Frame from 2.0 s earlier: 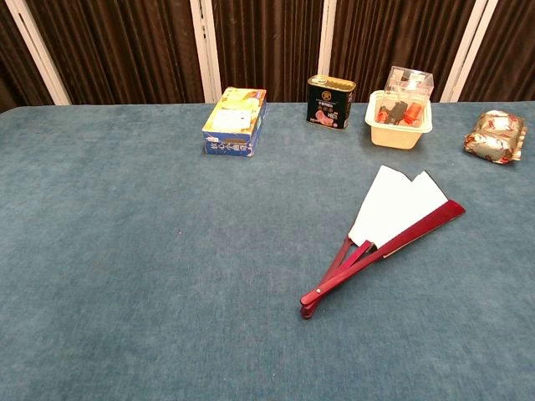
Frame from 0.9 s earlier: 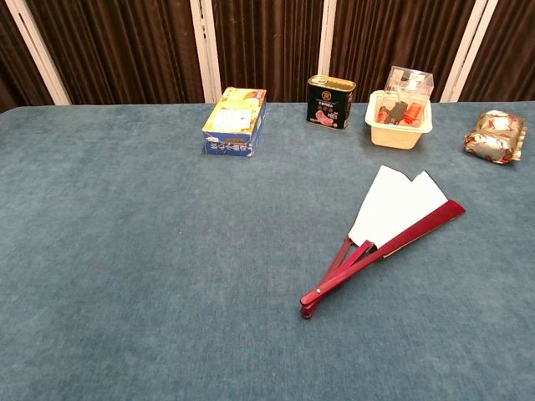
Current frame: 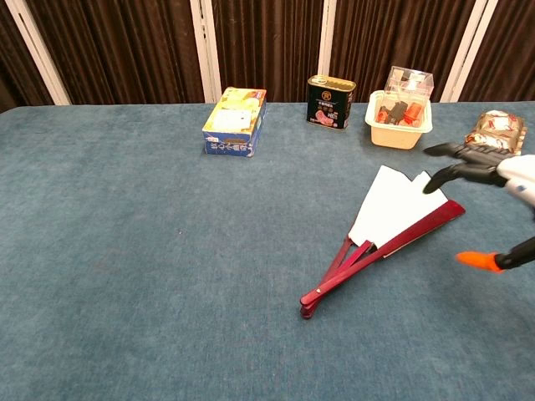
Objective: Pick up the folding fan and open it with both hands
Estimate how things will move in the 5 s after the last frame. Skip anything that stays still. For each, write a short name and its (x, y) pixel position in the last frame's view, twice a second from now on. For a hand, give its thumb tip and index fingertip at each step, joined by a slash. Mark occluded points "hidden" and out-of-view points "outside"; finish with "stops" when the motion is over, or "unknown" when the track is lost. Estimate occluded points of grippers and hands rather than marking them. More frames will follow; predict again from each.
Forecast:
folding paper fan with dark red ribs: (391, 226) (391, 226) (391, 226) (391, 226) (390, 224) (388, 223) (375, 204) (367, 156) (366, 126) (354, 102) (318, 78)
right robot hand: (457, 256)/(425, 191) (387, 282)/(365, 230) (374, 277)/(360, 237) (364, 274)/(355, 244) (354, 267)/(348, 252) (355, 267)/(349, 255) (351, 223)/(341, 222) (350, 137)/(341, 135) (377, 47)/(368, 45) outside outside

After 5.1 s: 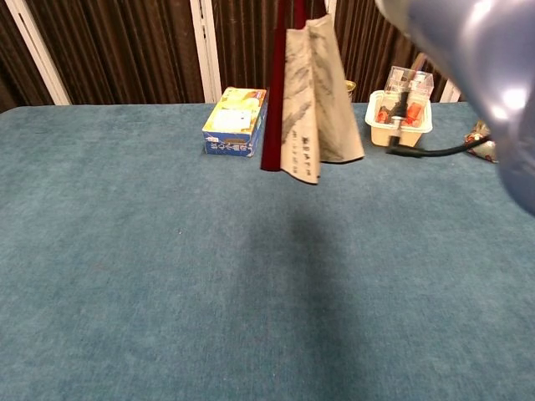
folding paper fan with dark red ribs: (309, 74) (278, 70) (269, 52) (261, 42) (257, 40) (260, 38) (267, 44) (304, 45) (332, 39) (333, 36) (340, 50)
left robot hand: outside (64, 114)/(83, 43) (166, 134)/(178, 82) (216, 136)/(218, 87) (237, 145)/(231, 104) (223, 127)/(217, 107) (181, 99)/(177, 74) (135, 50)/(132, 25) (109, 6)/(106, 0) (108, 5)/(104, 0) (122, 28)/(118, 4)

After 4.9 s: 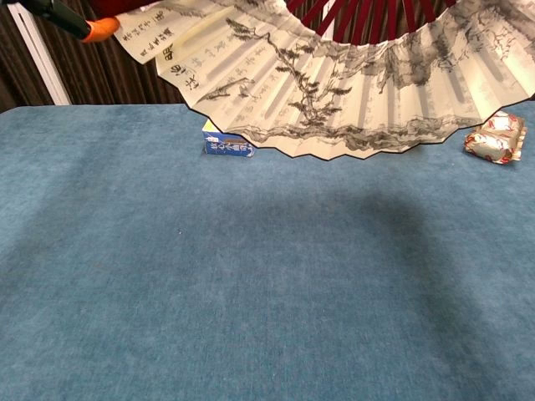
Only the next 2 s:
folding paper fan with dark red ribs: (339, 48) (344, 62) (353, 84) (351, 90) (366, 220)
left robot hand: (118, 23)/(115, 0) (138, 48)/(134, 19) (152, 68)/(150, 40) (143, 75)/(140, 48) (115, 104)/(122, 68)
right robot hand: outside outside (471, 0)/(456, 0) (482, 4)/(456, 8) (481, 49)/(453, 25)

